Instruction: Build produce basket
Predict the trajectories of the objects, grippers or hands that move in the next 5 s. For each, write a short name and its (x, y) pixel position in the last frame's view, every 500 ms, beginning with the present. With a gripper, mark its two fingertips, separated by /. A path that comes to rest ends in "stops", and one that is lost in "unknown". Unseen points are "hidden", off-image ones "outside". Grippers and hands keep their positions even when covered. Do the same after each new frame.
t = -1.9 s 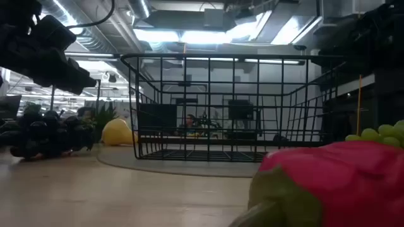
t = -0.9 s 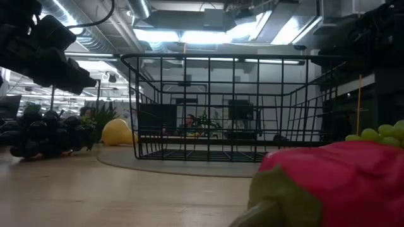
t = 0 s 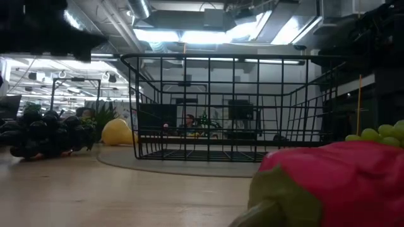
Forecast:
robot's left gripper: (106, 33)/(106, 33) outside outside outside (120, 26)/(120, 26) (120, 28)/(120, 28) (119, 28)/(119, 28) (119, 28)/(119, 28) (119, 30)/(119, 30) stops
robot's right gripper: (314, 61)/(308, 65) (313, 61)/(308, 63) (308, 45)/(307, 55) (310, 56)/(313, 65) (312, 42)/(316, 50) (366, 79)/(375, 84) (383, 108)/(384, 116) (400, 96)/(399, 107) outside outside outside

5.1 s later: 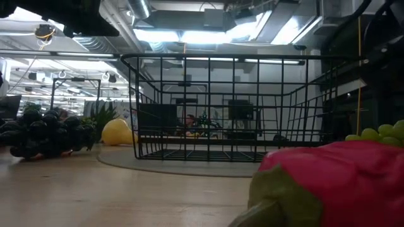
orange tangerine cluster: hidden hidden (366, 35) (285, 14) (273, 33) (229, 19) (209, 24) (198, 95) (191, 138) stops
robot's right gripper: outside outside (374, 51)/(374, 51) (291, 13)/(291, 13) (273, 44)/(273, 44) (217, 17)/(217, 17) (215, 17)/(215, 18) (214, 6)/(214, 15) (283, 61)/(285, 66) (348, 75)/(352, 76) outside

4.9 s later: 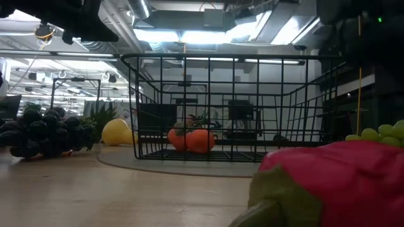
orange tangerine cluster: (191, 138) (191, 138) (191, 138) (191, 138) (181, 137) stops
green pear: hidden hidden (376, 137) (348, 136) (342, 136) (344, 136) (345, 136) (349, 136) stops
black wire basket: (234, 107) (234, 107) (234, 107) (234, 107) (222, 107) stops
round grey mat: (235, 160) (235, 160) (235, 160) (235, 160) (226, 160) stops
robot's right gripper: outside outside (401, 154)/outside (349, 140)/(359, 136) (306, 122)/(314, 120) (305, 134)/(313, 132) (340, 135)/(347, 132) (343, 126)/(350, 122) (311, 128)/(316, 126) (310, 139)/(312, 138) (315, 151)/(318, 149)

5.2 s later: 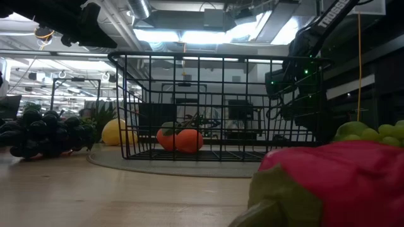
green pear: (351, 136) (351, 136) (319, 115) (279, 89) (239, 63) (227, 35) (229, 58) (231, 94) (234, 129) stops
yellow pear: (119, 133) (119, 133) (119, 133) (119, 133) (119, 133) (119, 133) (119, 133) (119, 133) (119, 133) (119, 133) (192, 133)
robot's left gripper: (117, 44)/(117, 44) (117, 44)/(117, 44) (117, 44)/(117, 44) (117, 44)/(117, 44) (116, 47)/(116, 47) (116, 47)/(116, 47) (116, 46)/(116, 46) (117, 45)/(117, 45) (124, 58)/(124, 58) (106, 110)/(106, 110) (169, 107)/(169, 107)
robot's right gripper: (320, 157)/(322, 155) (321, 157)/(321, 157) (318, 152)/(318, 152) (279, 116)/(279, 116) (217, 54)/(217, 54) outside (200, 3)/(199, 7) (221, 21)/(220, 25) (252, 51)/(252, 52) (272, 44)/(273, 43) (271, 44)/(272, 44)

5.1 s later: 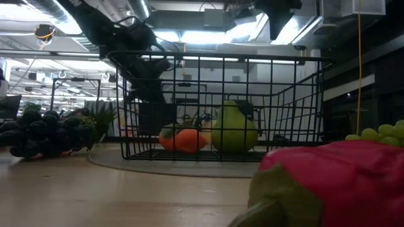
yellow pear: (211, 132) hidden hidden hidden (254, 135) (279, 136) (283, 136) (284, 136) (319, 136) (352, 136) (362, 135)
robot's left gripper: (164, 107)/(164, 107) (142, 96)/(142, 96) (128, 68)/(128, 68) (110, 65)/(110, 65) (105, 86)/(105, 86) stops
robot's right gripper: (271, 45)/(272, 44) (273, 49)/(275, 48) (255, 74)/(256, 74) (240, 105)/(241, 105) (234, 131)/(235, 131) (270, 133)/(270, 133) (288, 124)/(288, 124) (257, 124)/(258, 124) (286, 145)/(286, 144) (302, 145)/(302, 145) (321, 132)/(321, 131)

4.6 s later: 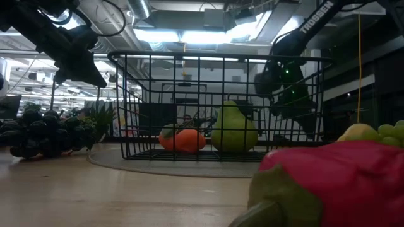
yellow pear: (357, 136) (363, 135) (366, 135) (369, 134) stops
robot's right gripper: (309, 144)/(309, 144) (321, 132)/(321, 131) (333, 148)/(335, 146) (332, 159)/(335, 155) (322, 134)/(330, 135) (350, 127)/(354, 124) (379, 123)/(383, 115) (372, 128)/(386, 126) (349, 129)/(366, 128) (354, 137)/(369, 133) (320, 139)/(322, 138)

